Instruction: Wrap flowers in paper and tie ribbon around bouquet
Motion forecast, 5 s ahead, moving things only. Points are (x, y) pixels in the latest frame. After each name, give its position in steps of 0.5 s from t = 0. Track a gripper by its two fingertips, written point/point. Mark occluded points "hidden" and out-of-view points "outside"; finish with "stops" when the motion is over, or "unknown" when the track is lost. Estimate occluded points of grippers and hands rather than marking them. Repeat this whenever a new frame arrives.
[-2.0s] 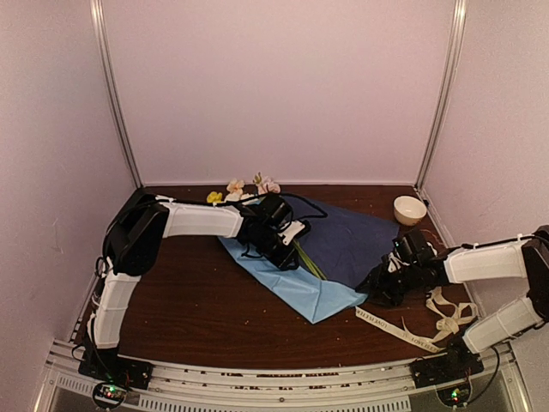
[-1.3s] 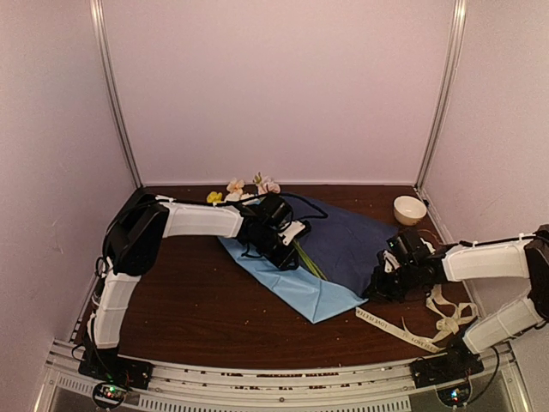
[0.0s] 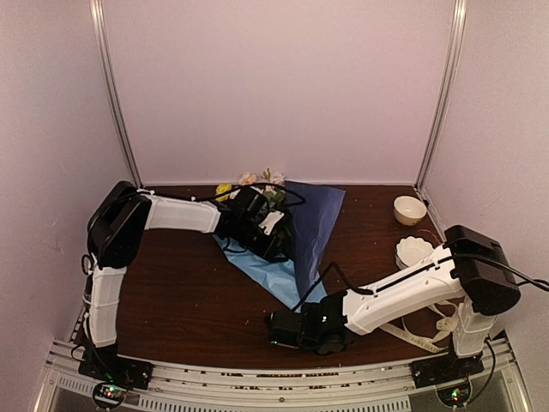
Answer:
blue wrapping paper: (287, 244) (274, 246) (271, 247) (272, 247) (273, 247) (270, 247) (268, 247) (267, 247) (264, 244) stops
robot's left gripper: (277, 253)/(288, 258) (261, 230)/(274, 236) (242, 201)/(267, 208) (254, 213)/(277, 218) (237, 241)/(237, 241) (229, 248)/(229, 248) (232, 249)/(232, 249) (232, 244)/(233, 244) (219, 237)/(231, 237) (221, 241)/(221, 241) (233, 219)/(233, 219)
robot's right gripper: (310, 319)/(310, 319) (306, 320)/(306, 320) (306, 320)/(306, 320) (306, 320)/(306, 320) (306, 320)/(306, 320) (302, 328)/(303, 317) (294, 295)/(302, 279) (288, 308)/(289, 306) (283, 320)/(284, 319) (283, 320)/(284, 318) (285, 309)/(286, 307)

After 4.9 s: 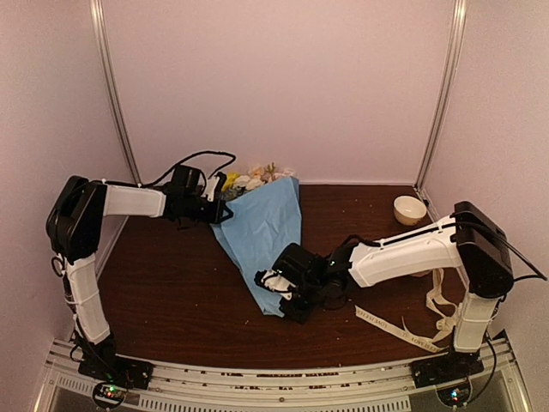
cream printed ribbon: (431, 320) (431, 320) (431, 320) (431, 320) (431, 320) (431, 320) (420, 311) (397, 294) (374, 276) (356, 245) (367, 218)
robot's left gripper: (231, 216)/(232, 216) (228, 234)/(228, 234) (217, 228)/(229, 228) (206, 247)/(223, 239) (233, 246)/(237, 243) stops
robot's right gripper: (284, 311)/(285, 309) (256, 283)/(258, 281) (255, 298)/(257, 296) (255, 298)/(257, 296) (255, 298)/(257, 297) (316, 264)/(334, 254) (360, 318)/(382, 309) (360, 318)/(360, 318) (293, 182)/(293, 182) (345, 128)/(345, 128) (421, 41)/(421, 41)

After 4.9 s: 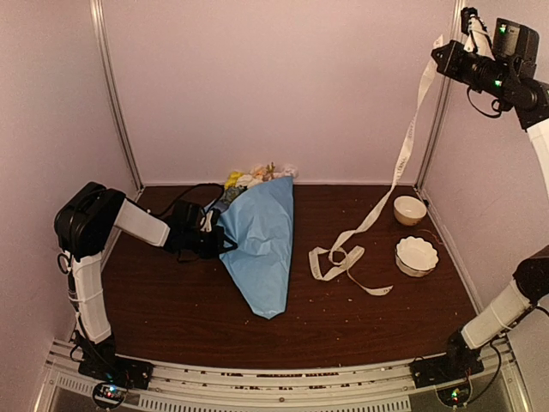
cream printed ribbon: (373, 216) (349, 226) (325, 274) (322, 277) stops
robot's left gripper: (236, 247)/(236, 247) (236, 246)/(236, 246) (236, 246)/(236, 246) (236, 246)/(237, 246) (236, 246)/(236, 246) (240, 234)/(241, 234) (241, 234)/(242, 234) (242, 233)/(242, 233) (242, 234)/(242, 233) (230, 232)/(242, 225) (241, 245)/(249, 257)
robot's right gripper: (432, 53)/(432, 53) (328, 121)/(328, 121) (238, 316)/(238, 314) (267, 261)/(295, 252) (276, 265)/(301, 264) (238, 271)/(263, 251) (246, 289)/(265, 265) (237, 283)/(258, 255) (253, 270)/(257, 265) (261, 265)/(261, 265) (264, 267)/(264, 267)

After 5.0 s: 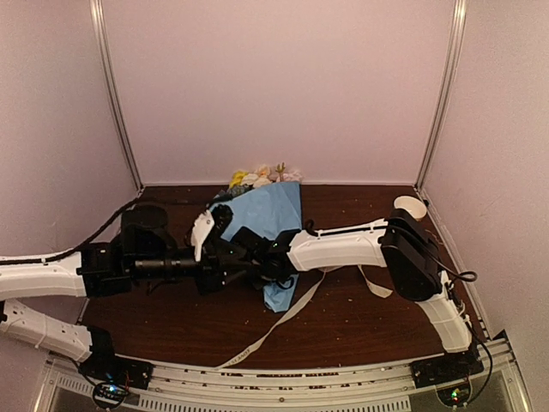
blue wrapping paper: (263, 232) (263, 232) (265, 231) (267, 228) (270, 226) (270, 226) (267, 230) (268, 235) (270, 239) (272, 243) (273, 243)
cream printed ribbon: (322, 278) (322, 278) (320, 278) (316, 279) (312, 280) (296, 266) (261, 245) (259, 247) (270, 256) (280, 264) (280, 264)
robot's left gripper: (245, 253)/(253, 269) (246, 336)/(244, 363) (258, 348)/(256, 366) (234, 339)/(234, 340) (216, 310)/(216, 310) (186, 254)/(186, 254) (126, 132)/(127, 132) (184, 153)/(184, 153) (252, 228)/(252, 228) (252, 251)/(252, 251) (250, 251)/(250, 251)
robot's right gripper: (264, 267)/(264, 267) (265, 267)/(265, 267) (265, 267)/(265, 267) (269, 264)/(269, 264) (272, 253)/(272, 253) (270, 252)/(270, 252) (267, 265)/(267, 265) (266, 266)/(266, 266) (264, 272)/(264, 272) (261, 276)/(283, 260) (325, 273)/(352, 261)

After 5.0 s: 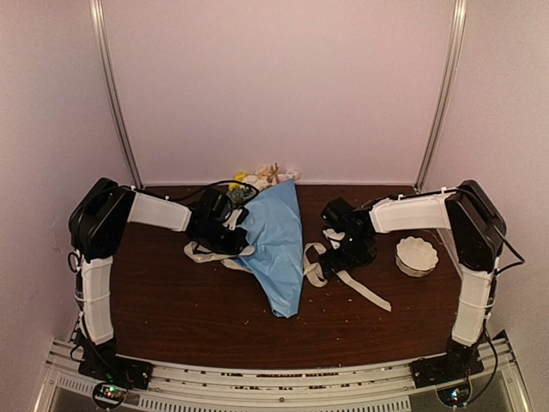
cream printed ribbon: (280, 264) (280, 246) (276, 237) (265, 243) (253, 248) (253, 251) (257, 252) stops
robot's left gripper: (250, 251)/(250, 251) (246, 251)/(246, 251) (244, 252)/(244, 252) (242, 251)/(242, 251) (240, 246)/(240, 246) (240, 235)/(241, 235) (280, 220)/(281, 220) (265, 220)/(265, 220) (265, 221)/(266, 221) (265, 220)/(266, 221) (251, 208)/(263, 214)
robot's right gripper: (325, 275)/(351, 264) (355, 246)/(355, 246) (273, 132)/(273, 132) (258, 203)/(258, 203) (264, 193)/(284, 191) (285, 238)/(304, 233) (279, 246)/(296, 242) (283, 238)/(297, 238) (277, 227)/(291, 227) (275, 236)/(276, 236) (276, 237)/(276, 237)

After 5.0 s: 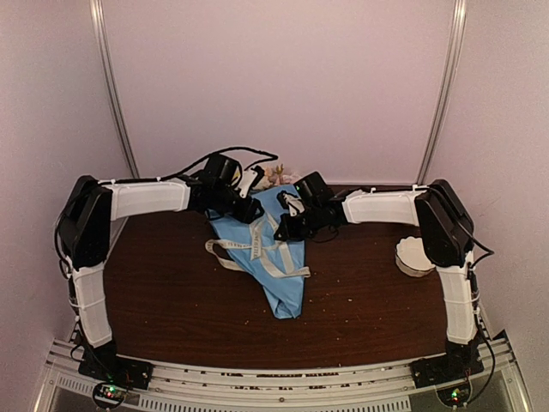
cream printed ribbon: (258, 251) (259, 249) (260, 249) (260, 249) (258, 245) (262, 253) (264, 261) (263, 262) stops
robot's left gripper: (251, 208)/(263, 214) (246, 215)/(256, 221) (256, 208)/(262, 218) (257, 207)/(264, 219) (255, 204)/(255, 205) (237, 221)/(238, 222) (193, 260)/(205, 276) (229, 257)/(245, 281) (259, 245)/(270, 271) (262, 255)/(263, 258) (263, 256)/(263, 257)
robot's right gripper: (276, 237)/(276, 237) (277, 238)/(277, 238) (277, 238)/(277, 238) (277, 238)/(277, 238) (278, 243)/(278, 243) (280, 245)/(280, 245) (281, 245)/(281, 245) (279, 243)/(279, 243) (277, 212)/(277, 212) (281, 206)/(281, 206) (283, 212)/(283, 212)

